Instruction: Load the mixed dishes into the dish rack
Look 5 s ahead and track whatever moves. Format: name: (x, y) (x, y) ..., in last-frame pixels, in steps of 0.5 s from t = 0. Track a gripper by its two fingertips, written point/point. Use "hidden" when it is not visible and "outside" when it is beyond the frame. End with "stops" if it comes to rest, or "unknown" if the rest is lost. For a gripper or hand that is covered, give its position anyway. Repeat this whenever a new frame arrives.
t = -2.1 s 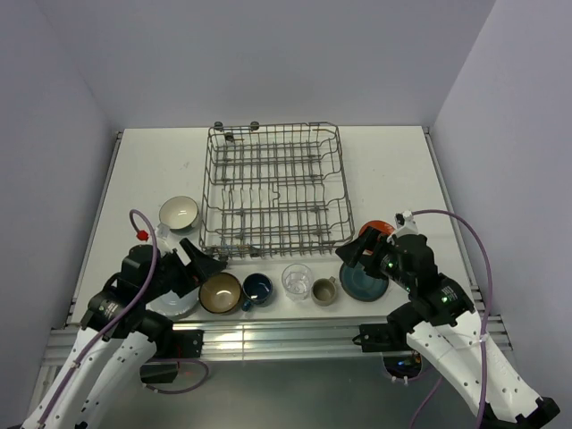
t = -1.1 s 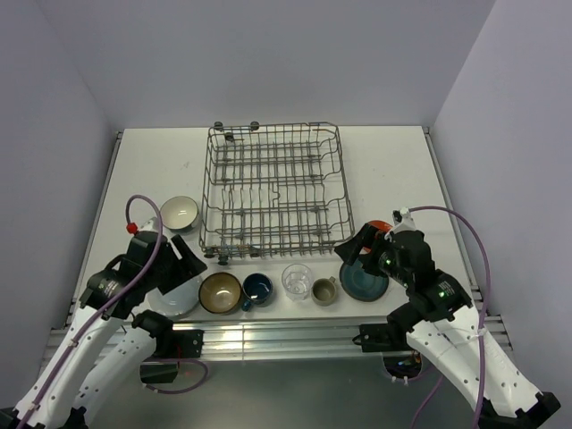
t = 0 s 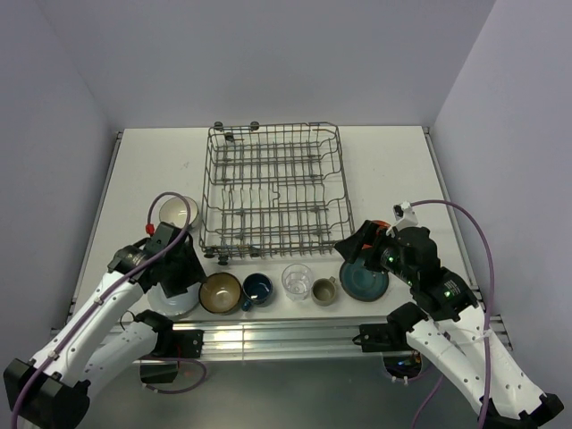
brown bowl with tan interior: (220, 293) (220, 293) (224, 292) (230, 296) (221, 283) (252, 260) (267, 252) (270, 251) stops
robot's left gripper: (186, 289)/(205, 280) (194, 297)/(212, 289) (204, 305)/(211, 303) (210, 303)/(212, 303) (196, 294)/(197, 293) (234, 266)/(236, 266) (252, 256)/(253, 256) (254, 255)/(255, 255) (257, 253)/(258, 253) stops
robot's right gripper: (336, 244)/(360, 251) (337, 245)/(360, 250) (338, 245)/(361, 251) (339, 247)/(363, 252) (334, 251)/(357, 255) (310, 246)/(320, 243) (300, 252)/(304, 246) (282, 259)/(291, 253) (280, 258)/(288, 252) (281, 254)/(288, 250) (282, 252)/(289, 248)

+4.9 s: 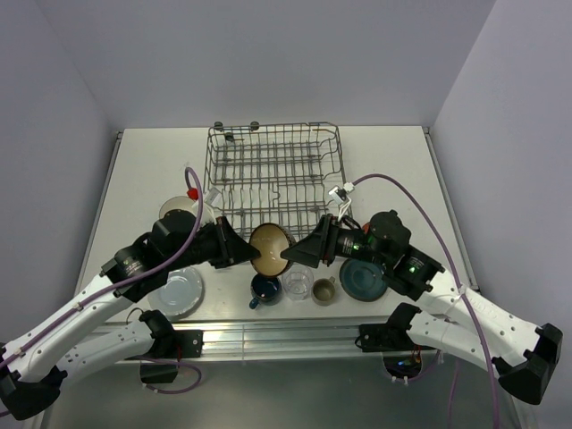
brown bowl with tan interior: (272, 249) (275, 245) (285, 193) hidden (292, 149) (306, 144) (302, 150) hidden hidden (301, 154) (301, 154)
robot's left gripper: (257, 252)/(259, 252) (248, 251)/(264, 247) (222, 246)/(241, 240) (219, 245)/(238, 240) (219, 243)/(238, 240) (223, 244)/(243, 241) (205, 223)/(235, 215) (181, 205)/(208, 188) (157, 212)/(177, 191) (156, 239)/(176, 218) (166, 234)/(167, 234)
robot's right gripper: (281, 252)/(289, 248) (283, 251)/(294, 248) (271, 202)/(293, 201) (268, 147)/(293, 142) (279, 156)/(296, 144) (297, 151)/(311, 139) (291, 156)/(306, 142) (278, 152)/(299, 137) (298, 169)/(331, 166) (314, 194)/(349, 194) (314, 208)/(349, 208)

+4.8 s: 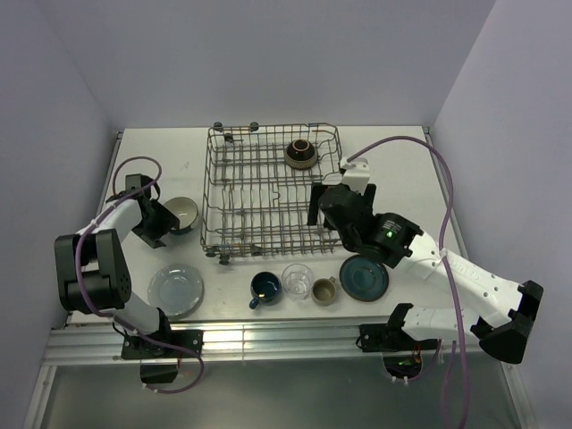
teal bowl with cream interior: (181, 215) (168, 190) (196, 202) (209, 208) (208, 207) (207, 208) (206, 209) (210, 216) (213, 217) (217, 217) (216, 211)
robot's left gripper: (164, 244)/(176, 231) (151, 213)/(151, 213) (200, 217)/(200, 217) (210, 218)/(210, 217) (209, 216)/(209, 216) (204, 215)/(204, 215) (203, 216)/(203, 216) (197, 220)/(210, 205) (197, 218)/(210, 204) (198, 220)/(210, 206) (205, 215)/(205, 215)
robot's right gripper: (314, 205)/(349, 206) (288, 215)/(321, 212) (234, 211)/(256, 204) (216, 218)/(233, 212) (209, 217)/(226, 210) (204, 218)/(224, 211) (205, 217)/(224, 211) (207, 217)/(227, 210) (209, 216)/(229, 211) (214, 208)/(234, 205) (213, 200)/(232, 199)

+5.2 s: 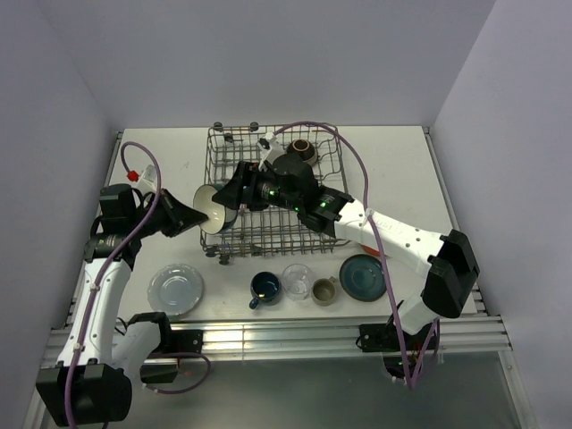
teal bowl with cream interior: (215, 208) (214, 210) (212, 209) (212, 208) (210, 207) (211, 208) (212, 209) (215, 211) (221, 214) (231, 205) (251, 163)
robot's left gripper: (206, 216)/(206, 216) (205, 219)/(205, 219) (203, 217)/(203, 217) (203, 217)/(203, 217) (202, 216)/(202, 216) (203, 217)/(203, 217) (205, 217)/(205, 217) (205, 218)/(206, 218) (201, 220)/(210, 212) (189, 222)/(200, 212) (184, 219)/(196, 210)
robot's right gripper: (213, 198)/(231, 198) (213, 202)/(231, 201) (214, 218)/(236, 214) (211, 217)/(233, 214) (210, 214)/(230, 211) (212, 210)/(236, 206) (209, 211)/(230, 206) (211, 213)/(229, 208) (218, 217)/(237, 213) (227, 207)/(247, 203) (240, 162)/(261, 159)

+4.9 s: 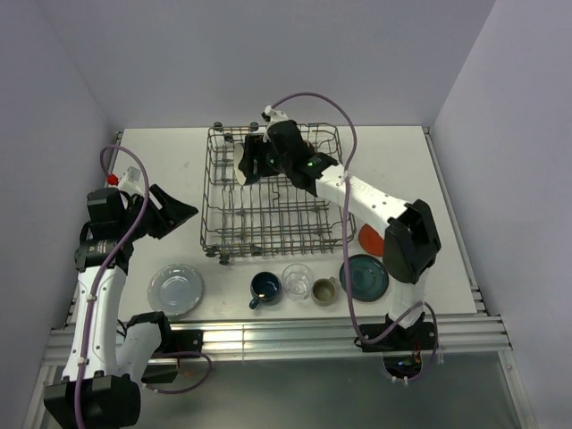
teal bowl with cream interior: (251, 163) hidden (257, 150) (257, 156) stops
dark blue mug: (265, 289) (265, 289) (265, 289) (265, 289) (265, 289) (265, 289) (265, 289) (265, 289) (265, 288) (264, 288) (253, 278)
robot's left gripper: (184, 219)/(196, 210) (190, 225)/(200, 216) (193, 222)/(202, 213) (195, 224)/(204, 216) (196, 224)/(205, 216) (195, 225)/(204, 217) (194, 228)/(205, 220) (233, 264)/(245, 260) (241, 287)/(255, 284) (247, 285)/(253, 285) (237, 279)/(237, 279)
robot's right gripper: (239, 167)/(260, 164) (245, 149)/(265, 140) (255, 157)/(269, 142) (255, 157)/(264, 141) (252, 158)/(264, 138) (242, 172)/(256, 151) (239, 170)/(262, 152) (308, 206)/(340, 208) (321, 245)/(344, 248) (323, 249)/(344, 252) (310, 253)/(330, 255)

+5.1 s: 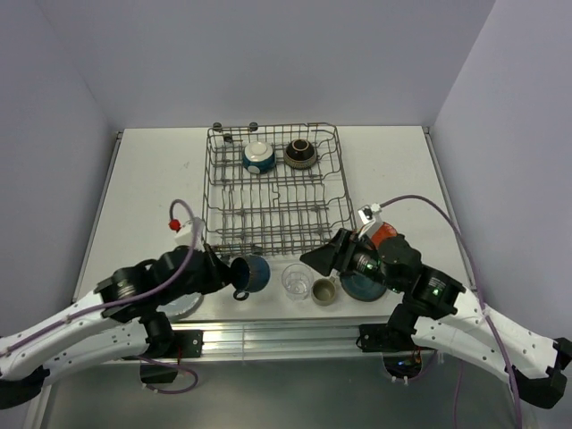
dark blue mug: (250, 275) (265, 257) (256, 251) (265, 239) (310, 199) (312, 205) (314, 213) stops
robot's left gripper: (237, 274)/(237, 274) (259, 256)/(259, 256) (257, 254)/(257, 254) (242, 263)/(245, 247) (233, 272)/(244, 257) (251, 279)/(265, 268) (250, 277)/(262, 266) (250, 278)/(263, 267) (256, 284)/(272, 274) (259, 286)/(275, 276) (255, 283)/(268, 274)
robot's right gripper: (300, 257)/(317, 257) (256, 287)/(265, 278) (256, 275)/(258, 272) (265, 262)/(268, 260) (309, 217)/(313, 217) (317, 220)/(321, 218) (320, 226)/(324, 225) (312, 231)/(328, 226) (309, 214)/(332, 209) (327, 257)/(347, 258) (319, 283)/(335, 285)

